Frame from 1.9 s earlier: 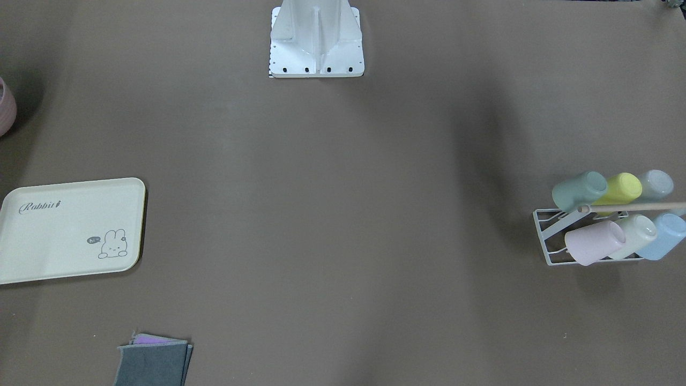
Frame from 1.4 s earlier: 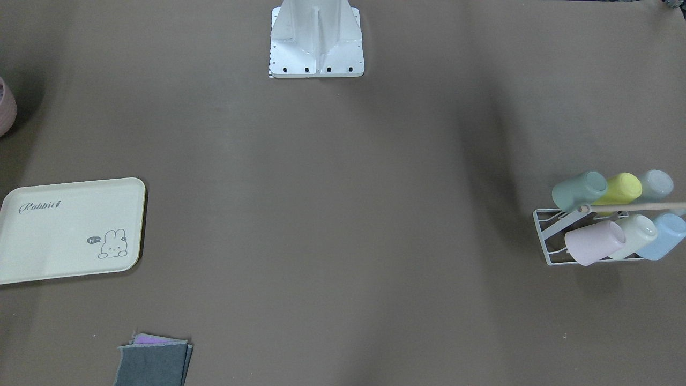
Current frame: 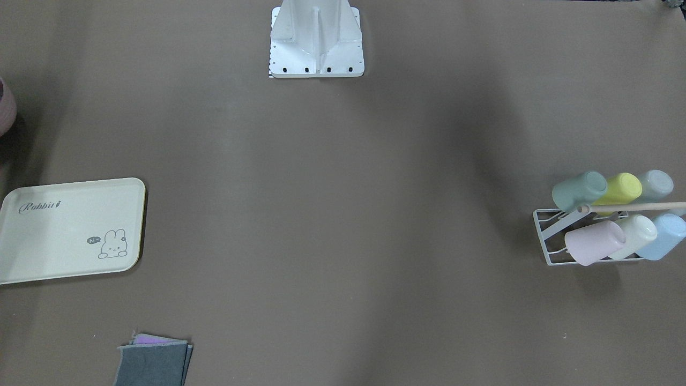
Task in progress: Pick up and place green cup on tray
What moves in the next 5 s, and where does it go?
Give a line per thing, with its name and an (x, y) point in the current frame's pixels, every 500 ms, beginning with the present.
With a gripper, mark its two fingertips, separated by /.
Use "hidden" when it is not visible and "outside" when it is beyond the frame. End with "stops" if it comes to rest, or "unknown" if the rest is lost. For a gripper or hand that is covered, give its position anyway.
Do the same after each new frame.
white rabbit tray: (70, 231) (70, 231) (70, 231) (70, 231) (69, 232) (67, 235) (74, 238) (89, 241) (104, 243) (201, 235) (274, 214)
robot's left gripper: outside (663, 112)/(616, 104) (590, 130)/(545, 110) (572, 147)/(547, 123) (569, 153)/(569, 131) (556, 143)/(570, 126) (551, 132)/(575, 121) (552, 138)/(582, 129) (548, 148)/(580, 140) (560, 160)/(591, 149) (559, 169)/(589, 157)
robot's right gripper: outside (3, 209)/outside (14, 211)/outside (14, 214)/outside (14, 216)/outside (8, 216)/(4, 215) (6, 215)/(4, 215) (11, 216)/(9, 216) (36, 214)/(34, 214) (124, 211)/(123, 211) (218, 197)/(216, 198)

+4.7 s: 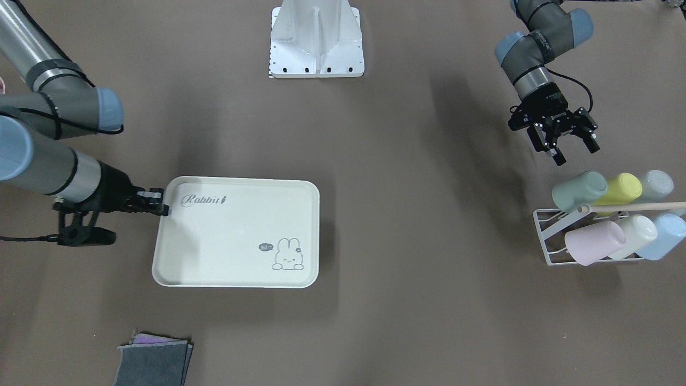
white rabbit tray: (238, 232) (297, 203) (351, 177) (350, 175) stops
green cup: (579, 191) (579, 191) (579, 191) (579, 191) (579, 191) (579, 191) (580, 191) (581, 191) (583, 191) (595, 178) (607, 166)
robot's left gripper: (564, 163)/(595, 152) (558, 172)/(587, 160) (561, 178)/(590, 165) (563, 186)/(591, 172) (565, 195)/(592, 181) (569, 201)/(596, 186) (572, 204)/(599, 188) (574, 211)/(598, 195) (581, 211)/(600, 199) (591, 202)/(610, 190) (599, 191)/(620, 179)
robot's right gripper: (165, 208)/(163, 208) (247, 185)/(245, 185) (289, 156)/(287, 156) (291, 151)/(289, 151) (286, 153)/(283, 153) (272, 167)/(242, 170) (185, 177)/(148, 185) (72, 175)/(33, 185) outside outside outside

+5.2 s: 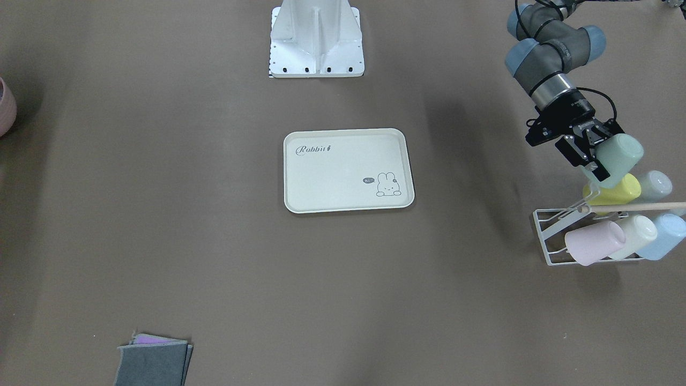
green cup: (613, 160) (573, 162) (533, 163) (492, 165) (448, 166) (403, 168) (359, 169) (349, 167) (341, 165) stops
robot's left gripper: (607, 180)/(630, 169) (600, 164)/(621, 161) (551, 172)/(550, 177) (494, 180)/(476, 178) (439, 179)/(417, 166) (385, 188)/(364, 171) (356, 185)/(337, 164) (343, 180)/(326, 158) stops

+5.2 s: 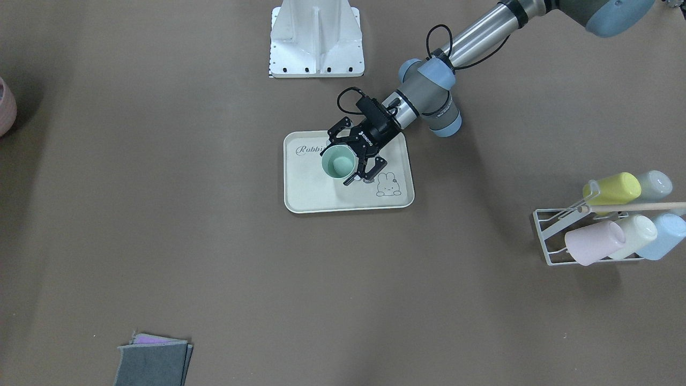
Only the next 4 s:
robot's left gripper: (344, 183)/(323, 156) (347, 180)/(326, 153) (361, 160)/(340, 132) (370, 131)/(348, 101) (399, 155)/(364, 125) (544, 218)/(487, 195) outside outside outside

